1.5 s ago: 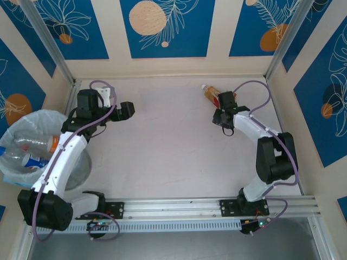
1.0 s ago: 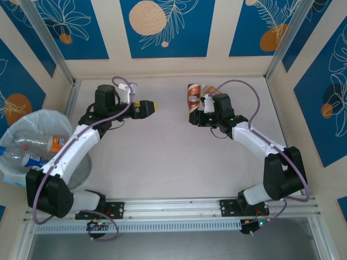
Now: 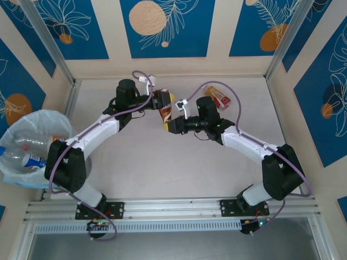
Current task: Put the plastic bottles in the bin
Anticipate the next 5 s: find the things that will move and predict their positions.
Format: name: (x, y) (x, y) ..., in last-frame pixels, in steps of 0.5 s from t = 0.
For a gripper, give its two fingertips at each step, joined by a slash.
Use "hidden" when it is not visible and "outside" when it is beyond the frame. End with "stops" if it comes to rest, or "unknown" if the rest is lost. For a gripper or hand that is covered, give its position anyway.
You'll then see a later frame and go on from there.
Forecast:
brown coffee bottle: (164, 107) (160, 108) (155, 109) (134, 111) (109, 113) (88, 114) hidden hidden (57, 146) (53, 148) hidden
robot's left gripper: (169, 98)/(174, 97) (168, 98)/(173, 97) (159, 100)/(166, 99) (136, 99)/(146, 98) (106, 97)/(118, 96) (66, 101)/(82, 99) (25, 118)/(42, 111) (31, 117)/(44, 110) (34, 130)/(55, 114) (50, 119)/(71, 105) (80, 102)/(100, 94)
robot's right gripper: (164, 126)/(167, 124) (164, 125)/(172, 121) (176, 119)/(189, 116) (192, 112)/(207, 119) (189, 112)/(204, 120) (188, 112)/(203, 119) (187, 113)/(202, 120) (186, 114)/(201, 121) (187, 114)/(202, 121) (202, 106)/(218, 112) (212, 104)/(229, 105)

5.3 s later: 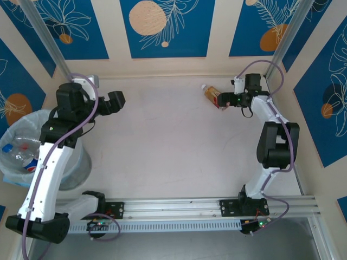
amber tea bottle with red label: (217, 97) (217, 97) (217, 97) (216, 97) (214, 96) (211, 91) (195, 97) (174, 104) (161, 110) (157, 112) (156, 112)
robot's left gripper: (102, 99)/(122, 95) (102, 100)/(122, 97) (102, 103)/(122, 99) (102, 104)/(123, 101) (106, 107)/(126, 104) (115, 112)/(133, 109) (123, 111)/(140, 109) (139, 108)/(152, 105) (150, 105)/(163, 100) (152, 101)/(161, 97) (153, 102)/(162, 99)
robot's right gripper: (220, 101)/(236, 100) (219, 102)/(232, 98) (216, 107)/(228, 100) (217, 107)/(225, 103) (216, 107)/(223, 102) (213, 102)/(221, 97) (195, 111)/(205, 108) (174, 118)/(183, 117) (158, 123)/(167, 119) (155, 125)/(163, 120) (154, 126)/(166, 119)

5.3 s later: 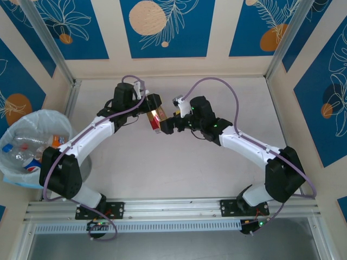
amber tea bottle with red label: (156, 113) (149, 114) (136, 115) (114, 114) (86, 111) hidden (53, 138) (55, 138) stops
robot's left gripper: (152, 103)/(161, 100) (145, 103)/(155, 101) (131, 104)/(143, 102) (108, 97)/(123, 96) (68, 94)/(86, 90) (25, 112)/(45, 104) (22, 126)/(39, 117) (27, 141)/(49, 128) (27, 121)/(52, 107) (78, 97)/(103, 93) (104, 105)/(125, 106)
robot's right gripper: (160, 123)/(174, 115) (183, 111)/(201, 110) (189, 110)/(207, 113) (186, 109)/(203, 112) (182, 109)/(199, 111) (179, 108)/(196, 110) (179, 109)/(195, 112) (178, 110)/(195, 112) (177, 110)/(194, 112) (182, 110)/(200, 111) (204, 112)/(222, 115)

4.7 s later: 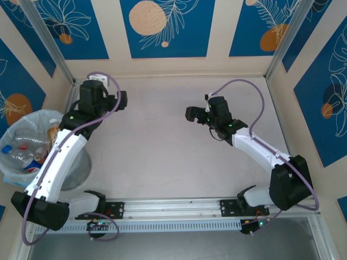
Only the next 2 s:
robot's left gripper: (98, 95)/(121, 94) (98, 117)/(118, 117) (104, 126)/(122, 127) (99, 125)/(118, 124) (99, 125)/(118, 124)
robot's right gripper: (190, 110)/(207, 112) (218, 116)/(236, 120) (226, 121)/(244, 124) (225, 123)/(242, 124) (220, 118)/(237, 118)

